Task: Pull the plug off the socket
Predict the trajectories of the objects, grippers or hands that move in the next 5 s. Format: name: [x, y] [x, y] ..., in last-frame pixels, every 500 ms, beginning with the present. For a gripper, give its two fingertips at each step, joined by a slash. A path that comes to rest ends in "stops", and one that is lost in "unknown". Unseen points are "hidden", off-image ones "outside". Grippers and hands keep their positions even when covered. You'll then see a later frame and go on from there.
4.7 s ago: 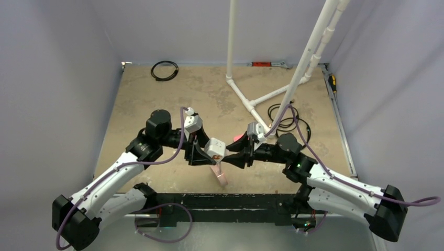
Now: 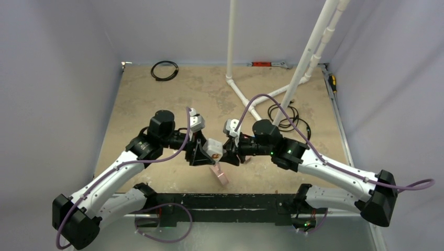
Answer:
white cube socket: [214, 149] [215, 150] [215, 149] [212, 137] [211, 131] [215, 138] [216, 146] stops
pink round disc: [219, 175] [220, 175] [220, 174] [218, 167] [216, 160] [218, 163] [221, 169] stops
robot's left gripper: [215, 150]/[215, 161] [217, 152]/[216, 163] [215, 149]/[216, 160] [209, 137]/[215, 147] [209, 130]/[215, 140] [215, 138]/[218, 149] [218, 147]/[218, 158] [216, 145]/[217, 156] [213, 141]/[214, 153] [214, 146]/[213, 158] [214, 146]/[213, 159]
robot's right gripper: [217, 159]/[219, 151] [220, 163]/[221, 154] [218, 159]/[220, 151] [215, 150]/[218, 144] [214, 144]/[214, 144] [215, 156]/[215, 156] [216, 165]/[216, 164] [216, 162]/[216, 162] [221, 160]/[224, 142] [217, 161]/[220, 143] [215, 156]/[217, 147]

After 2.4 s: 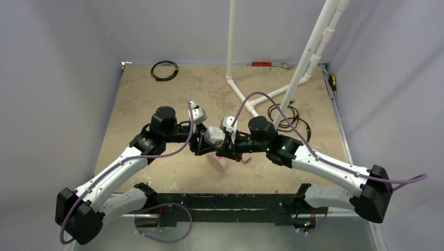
white cube socket: [214, 137] [216, 146] stops
pink round disc: [217, 162] [221, 169] stops
robot's left gripper: [215, 136]/[218, 147] [218, 146]/[218, 157] [217, 147]/[218, 158] [212, 140]/[214, 152] [214, 145]/[213, 158] [214, 146]/[213, 158] [213, 146]/[213, 158] [215, 147]/[215, 159] [215, 146]/[215, 158] [213, 142]/[215, 154] [214, 146]/[214, 158]
robot's right gripper: [215, 154]/[215, 154] [216, 163]/[216, 163] [216, 165]/[216, 164] [222, 159]/[224, 144] [218, 161]/[221, 143] [215, 156]/[217, 146] [215, 157]/[216, 149] [217, 160]/[218, 151] [218, 158]/[219, 149] [217, 151]/[220, 143] [218, 158]/[219, 149]

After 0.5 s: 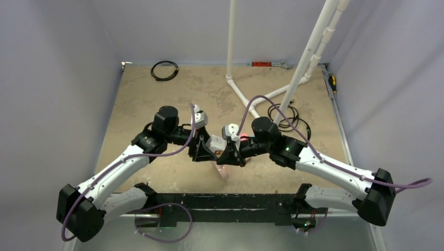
robot's right gripper: [216, 163]/[216, 163] [216, 165]/[216, 164] [222, 159]/[224, 144] [218, 161]/[221, 143] [215, 156]/[217, 146] [215, 157]/[216, 149] [217, 160]/[218, 151] [218, 158]/[219, 149] [217, 151]/[220, 143] [218, 158]/[219, 149] [219, 163]/[219, 154]

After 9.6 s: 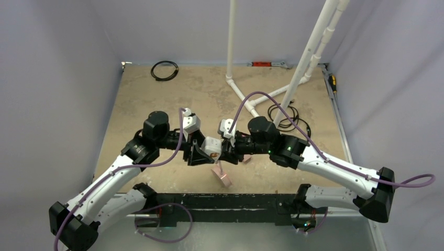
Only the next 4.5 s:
white cube socket: [212, 148] [212, 145] [211, 142] [211, 139] [211, 136] [210, 133] [210, 130] [209, 127] [209, 124] [209, 123]
pink round disc: [221, 176] [221, 173] [221, 170] [221, 167] [221, 164] [221, 160] [221, 157] [221, 154] [221, 151] [221, 149]
robot's left gripper: [214, 147]/[214, 159] [215, 152]/[214, 163] [214, 150]/[214, 162] [212, 148]/[213, 160] [213, 147]/[214, 159] [211, 139]/[214, 150] [208, 126]/[214, 136] stops
robot's right gripper: [216, 157]/[218, 148] [218, 164]/[218, 154] [217, 162]/[218, 153] [214, 158]/[216, 150] [215, 162]/[219, 147] [222, 145]/[234, 127] [226, 144]/[239, 132] [214, 143]/[225, 131] [206, 133]/[216, 125] [208, 128]/[216, 123]

